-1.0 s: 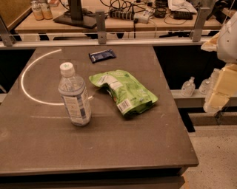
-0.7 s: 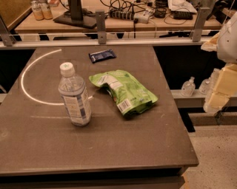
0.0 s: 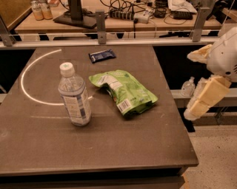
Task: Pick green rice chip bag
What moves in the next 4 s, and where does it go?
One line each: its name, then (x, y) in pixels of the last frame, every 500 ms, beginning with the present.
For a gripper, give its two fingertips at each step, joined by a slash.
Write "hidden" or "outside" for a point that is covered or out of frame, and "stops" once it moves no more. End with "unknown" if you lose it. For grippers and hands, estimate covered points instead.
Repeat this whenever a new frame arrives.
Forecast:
green rice chip bag: (124, 92) (124, 92) (124, 92) (124, 92) (124, 92) (122, 91) (118, 89) (119, 85) (121, 78)
robot gripper: (188, 56)/(186, 117) (164, 64)/(155, 122) (139, 70)/(126, 126) (128, 75)/(117, 129) (124, 77)/(115, 125) (121, 78)/(115, 117) (118, 81)/(114, 106) (122, 75)/(117, 91) (126, 68)/(121, 82)

